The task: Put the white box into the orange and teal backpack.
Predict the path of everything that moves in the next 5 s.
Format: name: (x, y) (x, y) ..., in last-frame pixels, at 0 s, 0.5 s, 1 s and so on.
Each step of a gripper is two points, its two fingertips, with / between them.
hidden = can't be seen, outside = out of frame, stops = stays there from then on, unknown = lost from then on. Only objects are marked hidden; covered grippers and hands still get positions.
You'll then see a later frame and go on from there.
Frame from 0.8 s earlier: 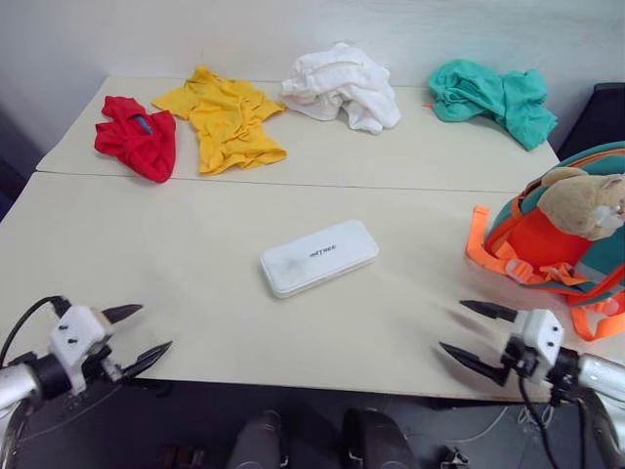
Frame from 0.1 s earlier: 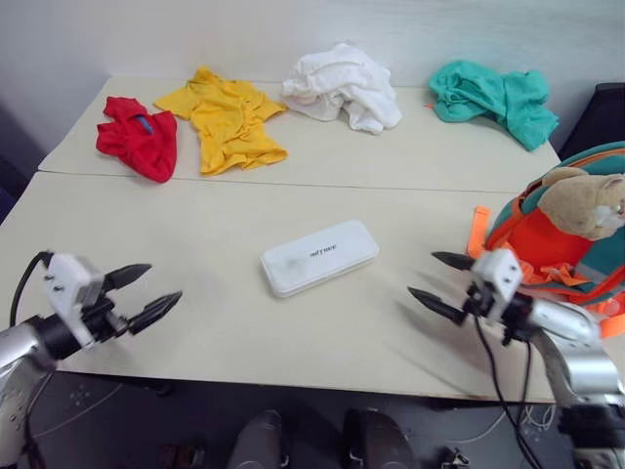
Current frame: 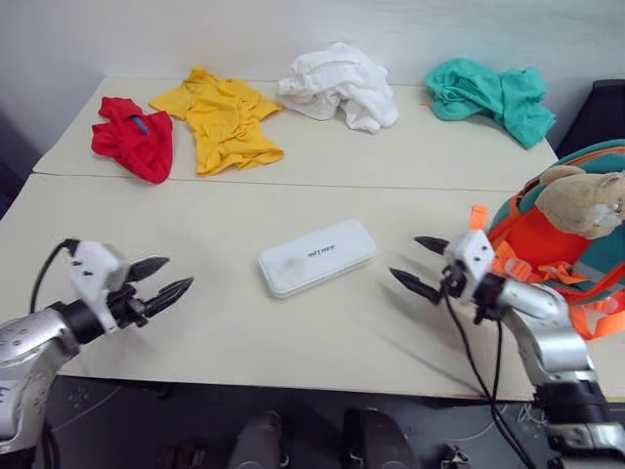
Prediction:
white box: (319, 258) (307, 260) (306, 273) (307, 276) (305, 275) (289, 274) (286, 284) (283, 294) (254, 274) (216, 251) (200, 228)
orange and teal backpack: (576, 231) (570, 224) (568, 223) (568, 223) (574, 228) (574, 228) (574, 228) (574, 228) (550, 212) (463, 215) (411, 223)
beige plush keychain: (583, 203) (576, 198) (575, 196) (575, 196) (581, 201) (581, 201) (582, 200) (583, 199) (524, 166) (393, 191) (341, 228)
left gripper: (170, 259)/(194, 278) (234, 273)/(240, 278) (246, 278)/(247, 282) (227, 278)/(225, 282) (269, 266)/(262, 281) (270, 267)/(262, 278) (266, 283)/(257, 292) (262, 300)/(253, 307) (237, 281)/(230, 290) (204, 259)/(199, 269) (186, 241)/(182, 253)
right gripper: (413, 238)/(389, 268) (366, 240)/(361, 248) (368, 279)/(366, 283) (385, 278)/(383, 281) (363, 264)/(361, 267) (371, 269)/(369, 272) (460, 258)/(452, 261) (549, 248)/(534, 250) (502, 219)/(489, 224) (398, 244)/(391, 255) (368, 271)/(364, 282)

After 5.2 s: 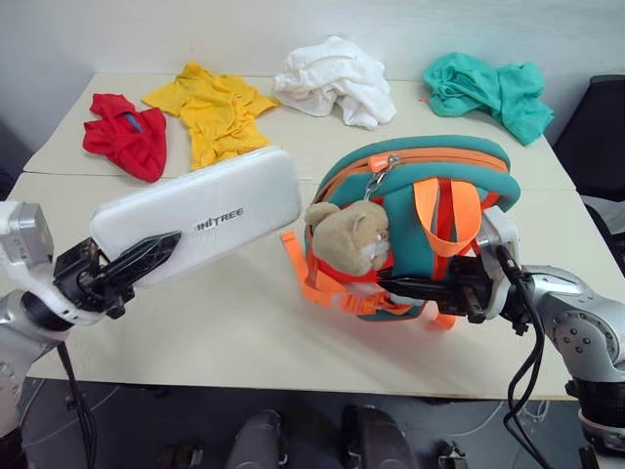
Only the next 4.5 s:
white box: (198, 216) (250, 228) (364, 203) (406, 204) hidden hidden hidden hidden hidden hidden
orange and teal backpack: (410, 226) (417, 235) (429, 229) (426, 230) (424, 232) (420, 232) (413, 227) (406, 220) (411, 220) (415, 221)
beige plush keychain: (350, 236) (355, 258) (354, 234) (354, 242) (357, 249) (360, 252) (323, 230) (267, 208) (280, 231) (292, 245)
left gripper: (183, 233)/(179, 245) (229, 244)/(222, 256) (341, 210)/(334, 219) (366, 206)/(362, 226) (334, 204)/(336, 254) (348, 220)/(353, 274) (314, 214)/(324, 244) (243, 198)/(258, 224) (220, 230)/(238, 263) (172, 278)/(193, 316)
right gripper: (379, 274)/(376, 282) (386, 287)/(382, 293) (381, 282)/(378, 290) (380, 282)/(377, 290) (381, 283)/(378, 290) (379, 282)/(375, 289) (375, 276)/(371, 284) (386, 269)/(380, 282) (417, 264)/(403, 288) (466, 273)/(453, 311)

